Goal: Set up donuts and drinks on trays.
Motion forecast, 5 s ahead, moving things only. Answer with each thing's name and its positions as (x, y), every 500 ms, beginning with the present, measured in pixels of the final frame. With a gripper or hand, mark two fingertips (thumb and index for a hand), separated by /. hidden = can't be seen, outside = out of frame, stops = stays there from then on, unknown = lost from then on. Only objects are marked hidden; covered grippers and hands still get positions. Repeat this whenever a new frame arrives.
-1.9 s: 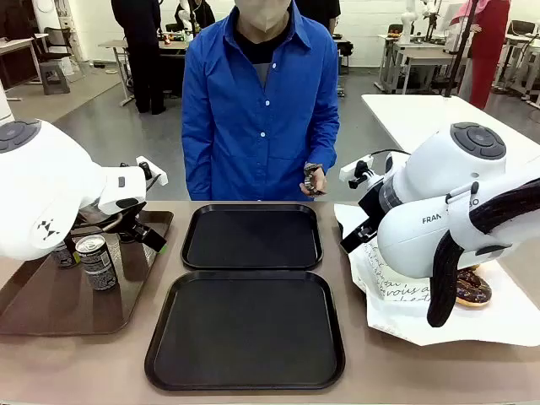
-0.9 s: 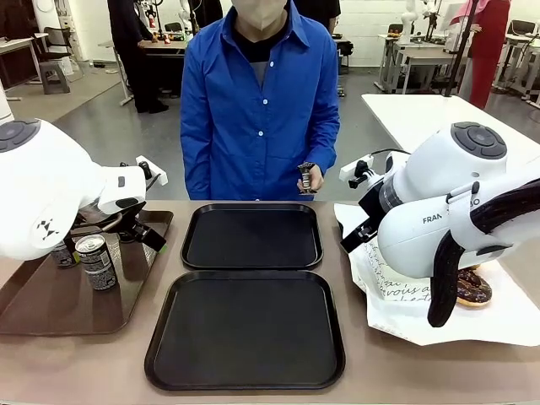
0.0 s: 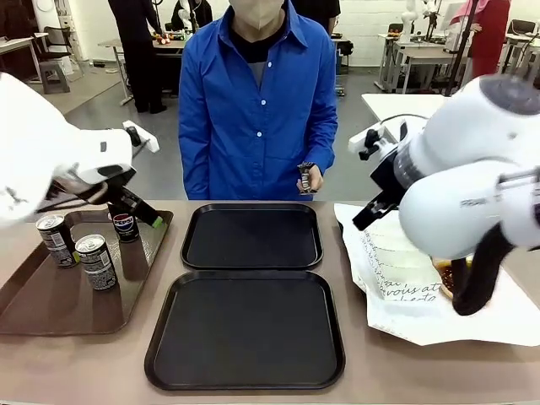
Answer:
chocolate-glazed donut: hidden (431, 229) (431, 229) (431, 229) (431, 229) (431, 229) (431, 229) (431, 229) (431, 229) (429, 226) (423, 209)
hand on the right: (305, 172)/(313, 185) (305, 173)/(314, 186) (305, 173)/(313, 186) (305, 173)/(313, 186) (305, 173)/(314, 186) (306, 173)/(315, 186) (329, 172)/(337, 186) (411, 161)/(427, 173) (461, 167)/(476, 181) (471, 186)/(480, 199) (456, 172)/(463, 184)
robot's left gripper: (157, 224)/(129, 205) (96, 238)/(69, 220) (84, 241)/(59, 222) (62, 204)/(50, 213) outside outside outside outside outside (9, 171)/outside (71, 216)/(24, 219)
robot's right gripper: (389, 204)/(359, 226) (468, 236)/(433, 266) (486, 243)/(451, 275) (509, 236)/(492, 236) outside outside outside stops

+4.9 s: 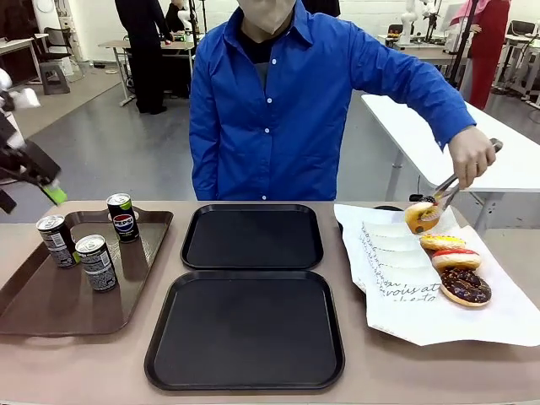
chocolate-glazed donut: (423, 216) (426, 183) (425, 170) (425, 161) (368, 155) (297, 150) (258, 161) (245, 182) (267, 207) (288, 232) (290, 239)
white paper box with script: (388, 235) (388, 235) (387, 235) (387, 235) (333, 218) (266, 197) (240, 190) (243, 194) (265, 219) (288, 242) (292, 246)
hand on the left: outside (211, 187)/(208, 196) (272, 200)/(270, 210) (349, 217)/(347, 227) (314, 202)/(312, 214) (251, 180)/(249, 194) (226, 173)/(226, 186) (228, 177)/(229, 189) (247, 203)/(251, 216) (250, 202)/(253, 214) (236, 181)/(235, 192)
hand on the right: (459, 175)/(465, 187) (446, 157)/(458, 168) (422, 158)/(429, 170) (395, 166)/(394, 177) (362, 164)/(358, 176) (326, 159)/(321, 172) (303, 160)/(297, 173) (297, 162)/(292, 176) (323, 160)/(322, 174) (327, 162)/(329, 175) (319, 162)/(321, 175)
robot's left gripper: (62, 204)/(16, 211) (105, 245)/(61, 242) (107, 245)/(64, 240) (107, 246)/(64, 241) (105, 244)/(62, 240) (112, 247)/(69, 249) (119, 248)/(76, 251) (119, 259)/(77, 260) (116, 261)/(84, 261) (106, 263)/(93, 263) (106, 260)/(79, 259)

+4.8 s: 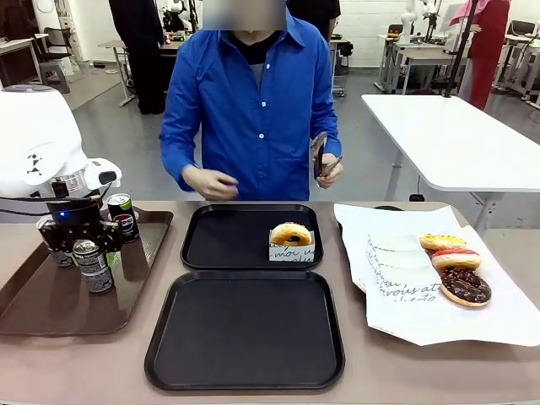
black Pepsi can: (94, 267) (79, 253) (64, 239) (66, 240) (86, 247) (144, 247) (182, 247) (117, 247) (26, 249) stops
yellow-glazed donut: (442, 245) (442, 245) (442, 245) (442, 245) (442, 245) (442, 245) (442, 245) (442, 245) (442, 245) (439, 239) (435, 234)
white paper box with script: (394, 251) (394, 251) (394, 251) (394, 251) (394, 251) (394, 251) (391, 245) (314, 219) (218, 188) (225, 184) (232, 181)
hand on the left: (236, 181)/(235, 192) outside outside outside (220, 175)/(217, 185) (345, 206)/(338, 218) (372, 225)/(368, 239) (301, 202)/(296, 214) (213, 170)/(203, 178) (219, 167)/(210, 178) (226, 164)/(217, 179)
hand on the right: (325, 162)/(326, 175) (311, 161)/(313, 175) (297, 160)/(300, 175) (299, 164)/(302, 178) (321, 165)/(323, 178) (333, 158)/(336, 172) (339, 156)/(341, 170) (380, 166)/(391, 177) (431, 178)/(452, 186) (449, 176)/(466, 189) (467, 175)/(479, 193)
robot's left gripper: (98, 265)/(95, 265) (98, 241)/(70, 239) (83, 236)/(53, 234) (85, 237)/(55, 235) (106, 246)/(78, 243) (156, 245)/(131, 241) (202, 249)/(180, 244) (179, 239)/(156, 234) (38, 240)/(14, 234) stops

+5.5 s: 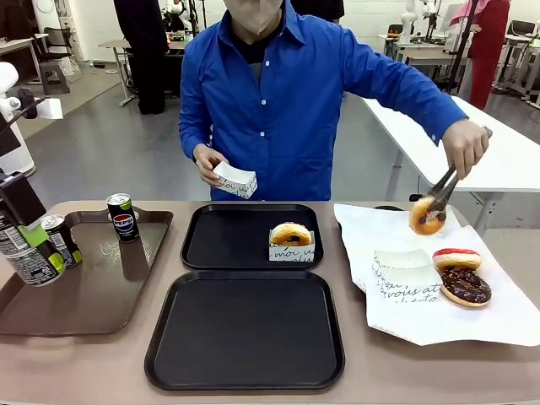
black Pepsi can: (29, 252) (49, 227) (72, 223) (94, 219) (117, 215) (94, 197) (72, 179) (109, 193) (147, 207) (177, 221) (197, 232)
yellow-glazed donut: (428, 215) (300, 121) (285, 158) (271, 196) (257, 234) (276, 285) (295, 337) stops
white paper box with script: (235, 180) (241, 176) (248, 202) (254, 228) (261, 253) (279, 299) (297, 344) stops
hand on the left: (227, 163)/(219, 178) (226, 159)/(226, 173) (230, 182)/(230, 199) (233, 205)/(233, 225) (236, 228)/(237, 251) (245, 245)/(243, 265) (253, 262)/(250, 279) outside outside outside outside
hand on the right: (451, 165)/(462, 178) (362, 113)/(357, 123) (355, 125)/(352, 136) (348, 136)/(347, 150) (341, 148)/(343, 163) (341, 150)/(344, 165) (342, 153)/(345, 168) (332, 155)/(335, 169) (323, 157)/(324, 170) (326, 160)/(329, 173) (349, 164)/(356, 177)
robot's left gripper: (40, 243)/(16, 236) (70, 227)/(47, 219) (107, 221)/(84, 212) (108, 220)/(85, 212) (130, 218)/(109, 210) (144, 210)/(125, 202) (89, 181)/(68, 170) (95, 195)/(74, 184) (124, 206)/(104, 196) (201, 228)/(183, 220) (209, 237)/(192, 228)

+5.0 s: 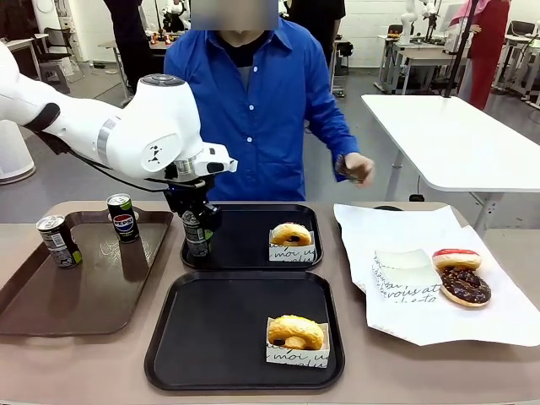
red-glazed donut: (456, 261) (456, 261) (456, 261) (450, 251) (441, 239) (413, 176) (390, 174) (390, 170) (390, 165) (386, 163) (361, 153)
white paper box with script: (402, 267) (402, 267) (402, 267) (401, 267) (399, 267) (399, 267) (399, 267) (399, 267) (399, 267) (372, 235) (282, 190)
hand on the left: outside outside outside outside outside outside (207, 195)/(202, 204) (295, 221)/(289, 230) (384, 248)/(375, 256) (351, 221)/(349, 239) (266, 174)/(263, 194)
hand on the right: (349, 164)/(356, 177) (418, 180)/(429, 196) (486, 197)/(501, 214) (490, 193)/(504, 210) (478, 185)/(490, 201) (398, 172)/(402, 184) (360, 176)/(361, 187) (360, 173)/(360, 185) (359, 170)/(359, 182) (359, 170)/(357, 182) (347, 169)/(343, 180)
robot's left gripper: (209, 237)/(192, 228) (214, 234)/(189, 221) (208, 215)/(178, 200) (183, 229)/(149, 214) (183, 231)/(149, 217) (173, 217)/(138, 205) (89, 163)/(46, 158) (41, 190)/outside (52, 212)/(7, 211) (48, 213)/(3, 212) (53, 216)/(8, 215)

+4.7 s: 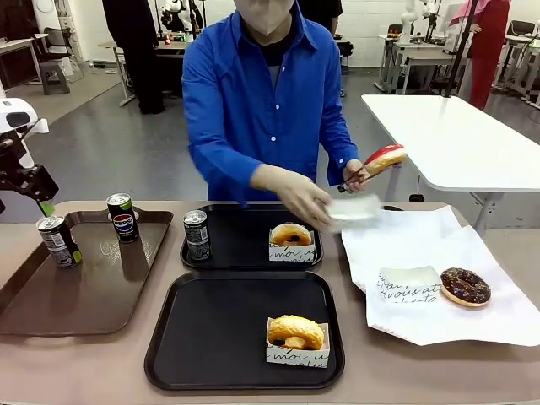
black Pepsi can: (58, 241) (58, 241) (58, 241) (57, 241) (56, 242) (54, 243) (51, 240) (39, 227) (26, 219) (25, 221) (79, 238)
red-glazed donut: (385, 159) (345, 149) (272, 137) (239, 154) (239, 155) (239, 157) (248, 172) (287, 241) (297, 289) (294, 295) (294, 294)
white paper box with script: (354, 213) (235, 175) (230, 179) (235, 185) (238, 180) (241, 175) (251, 185) (289, 256) (299, 300) (297, 305) (297, 305)
hand on the left: (332, 201)/(333, 223) (222, 157)/(216, 175) (217, 161)/(213, 175) (221, 167)/(221, 179) (221, 163)/(223, 177) (221, 160)/(224, 175) (228, 169)/(233, 187) (263, 232)/(270, 255) (275, 286)/(279, 306) (235, 210)/(234, 223) (197, 186)/(193, 193)
hand on the right: (359, 169)/(357, 181) (340, 169)/(334, 179) (308, 155)/(304, 167) (294, 153)/(289, 163) (308, 155)/(305, 166) (322, 158)/(321, 170) (335, 160)/(336, 173) (346, 161)/(347, 174) (353, 161)/(354, 173) (342, 162)/(343, 174) (322, 160)/(323, 173)
robot's left gripper: (49, 214)/(3, 212) (61, 216)/(18, 215) (65, 220)/(23, 219) (70, 224)/(29, 224) (71, 231)/(35, 231) (70, 234)/(45, 234) (59, 237)/(52, 237) (60, 221)/(33, 221) (43, 210)/(13, 209) (45, 214)/(16, 212) (89, 229)/(63, 224)

